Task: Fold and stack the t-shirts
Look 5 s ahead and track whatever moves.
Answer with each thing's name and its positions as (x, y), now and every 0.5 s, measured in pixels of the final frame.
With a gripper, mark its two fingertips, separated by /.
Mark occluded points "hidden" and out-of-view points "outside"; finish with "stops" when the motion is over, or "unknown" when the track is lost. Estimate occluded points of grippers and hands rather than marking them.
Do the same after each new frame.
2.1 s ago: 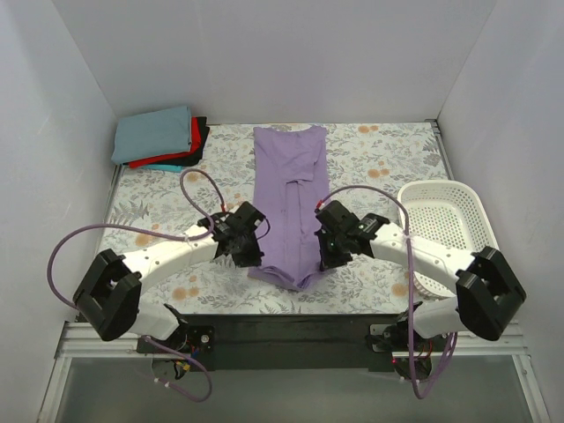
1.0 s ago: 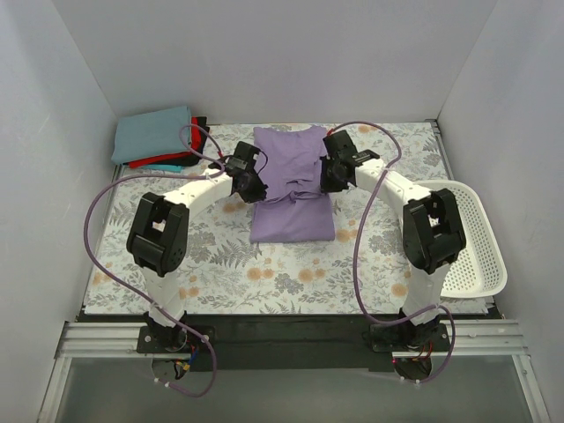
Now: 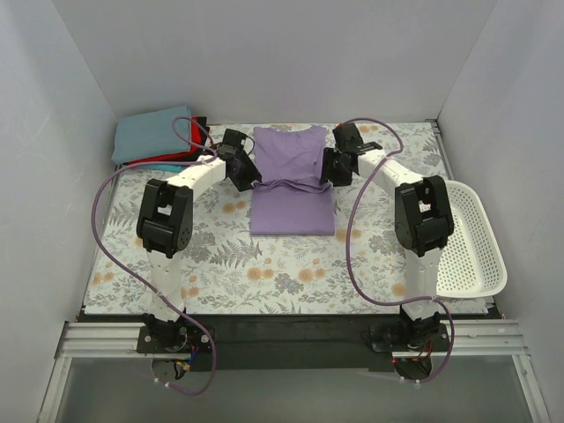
robot's left gripper: (251, 187)/(259, 181) (252, 188)/(255, 186) (265, 186)/(267, 184) (258, 182)/(260, 180) (242, 202)/(249, 196) (245, 236)/(254, 231) (247, 236)/(256, 231) (248, 236)/(255, 231) (246, 235)/(254, 229) (246, 233)/(252, 229) (249, 231)/(253, 228)
robot's right gripper: (322, 182)/(333, 184) (321, 180)/(332, 181) (314, 212)/(322, 212) (320, 227)/(329, 228) (325, 229)/(337, 229) stops

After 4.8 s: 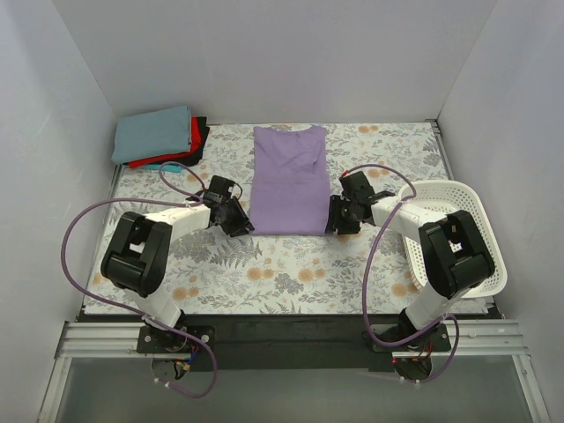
purple t-shirt: (290, 183) (290, 183) (290, 188) (290, 206) (288, 225) (288, 213) (288, 204) (288, 197) (287, 193) stops
robot's left gripper: (247, 232)/(253, 228) (250, 231)/(254, 228) (254, 231)/(255, 230) (250, 256)/(251, 255) (246, 280)/(247, 279) (251, 224)/(252, 223) (254, 186)/(256, 185) (251, 166)/(252, 165) (244, 165)/(254, 157) (249, 157)/(250, 155) (258, 166)/(259, 165)
robot's right gripper: (326, 230)/(337, 232) (326, 230)/(336, 231) (330, 231)/(330, 231) (332, 255)/(332, 255) (336, 282)/(336, 282) (326, 223)/(326, 223) (321, 189)/(321, 189) (322, 167)/(322, 167) (314, 163)/(326, 165) (308, 158)/(321, 160) (304, 166)/(312, 170)

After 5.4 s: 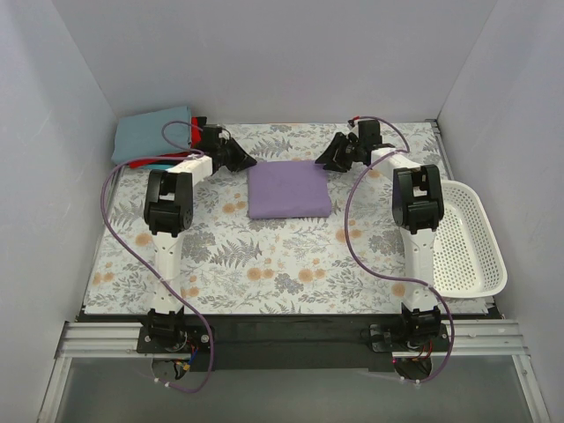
purple t-shirt: (288, 189) (288, 189) (288, 189) (288, 189) (289, 189) (274, 183) (243, 171) (216, 156) (198, 141) (188, 132) (177, 121)
robot's left gripper: (254, 163)/(256, 161) (237, 148)/(247, 139) (235, 183)/(249, 173) (243, 189)/(257, 181) (255, 185)/(257, 184) (239, 179)/(241, 179) (209, 156)/(210, 156) (191, 133)/(193, 133) (178, 115)/(179, 115) (174, 105)/(176, 105) (163, 93)/(165, 93)
robot's right gripper: (316, 162)/(323, 167) (319, 154)/(329, 160) (325, 166)/(336, 171) (326, 176)/(337, 181) (326, 181)/(337, 185) (322, 186)/(334, 189) (314, 194)/(326, 196) (311, 193)/(323, 195) (305, 187)/(316, 188) stops

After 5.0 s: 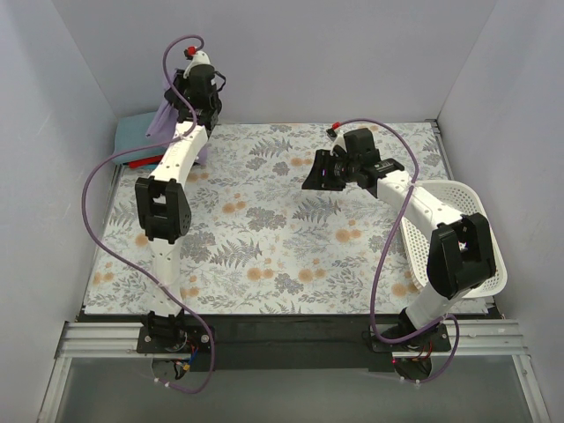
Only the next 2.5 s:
purple t-shirt: (178, 121) (166, 129) (151, 139) (142, 143) stops
robot's left gripper: (165, 95)/(167, 95) (138, 95)/(141, 95) (108, 131)/(131, 118) (133, 115)/(157, 100) (224, 151)/(251, 141) (244, 187)/(272, 181)
robot's right gripper: (302, 186)/(313, 187) (299, 183)/(310, 184) (294, 191)/(306, 191) (295, 190)/(308, 189) (309, 188)/(325, 186) (328, 191)/(347, 189)

